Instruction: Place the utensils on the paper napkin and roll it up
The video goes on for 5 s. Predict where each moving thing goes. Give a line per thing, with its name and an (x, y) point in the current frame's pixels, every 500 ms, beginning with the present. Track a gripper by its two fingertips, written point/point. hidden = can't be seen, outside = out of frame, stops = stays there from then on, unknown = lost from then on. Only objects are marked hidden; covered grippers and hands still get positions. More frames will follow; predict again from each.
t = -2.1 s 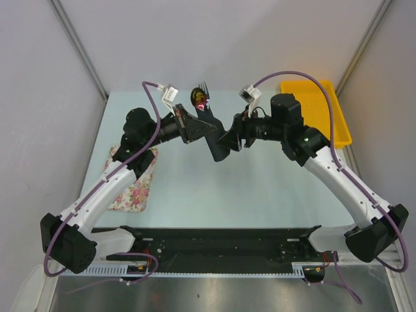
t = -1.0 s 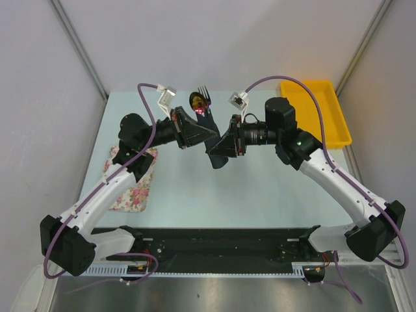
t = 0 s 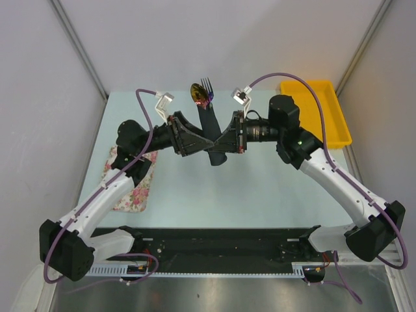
dark napkin roll with spoon and fork: (209, 123) (209, 125) (209, 124) (209, 123) (207, 120) (205, 116) (207, 112) (209, 110) (216, 106) stops
robot's left gripper: (213, 137)/(214, 142) (215, 138)/(215, 138) (212, 134)/(212, 134) (213, 137)/(213, 137) (211, 133)/(211, 133) (211, 129)/(211, 129) (211, 124)/(211, 124) (211, 123)/(211, 123) (212, 121)/(213, 125) (218, 125)/(218, 127) (218, 126)/(218, 126)
robot's right gripper: (209, 148)/(209, 148) (208, 149)/(208, 149) (211, 154)/(215, 147) (212, 158)/(213, 156) (214, 164)/(216, 161) (221, 140)/(226, 133) (211, 134)/(214, 131) (212, 133)/(212, 133) (221, 128)/(221, 128) stops

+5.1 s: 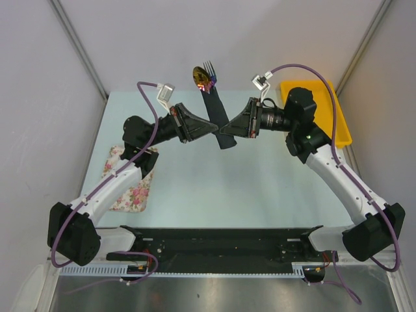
dark napkin roll with spoon and fork: (215, 107) (217, 110) (217, 110) (230, 106) (274, 100) (302, 115) (301, 117) (297, 118) stops
robot's left gripper: (218, 126)/(218, 126) (219, 129)/(219, 129) (219, 128)/(219, 128) (220, 126)/(220, 128) (218, 130)/(221, 137) (221, 144)/(225, 154) (220, 150)/(224, 160) (220, 153)/(224, 162) stops
robot's right gripper: (220, 130)/(221, 129) (222, 127)/(224, 124) (219, 136)/(221, 134) (224, 134)/(224, 134) (275, 121)/(275, 121) (305, 132)/(305, 132) (303, 134)/(303, 134) (298, 133)/(298, 133) (296, 134)/(297, 135) (295, 131)/(298, 133) (296, 127)/(303, 131)

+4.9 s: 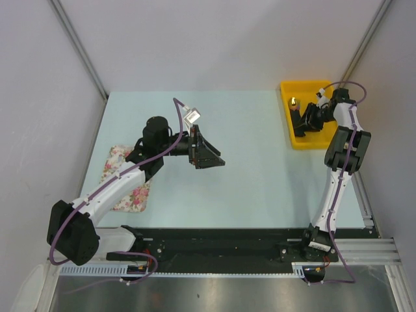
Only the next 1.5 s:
robot's left gripper: (221, 154)/(225, 162) (219, 153)/(224, 160) (194, 126)/(206, 129) (155, 132)/(173, 135)
robot's right gripper: (296, 128)/(302, 131) (297, 124)/(311, 129) (305, 106)/(322, 109) (284, 127)/(303, 125)

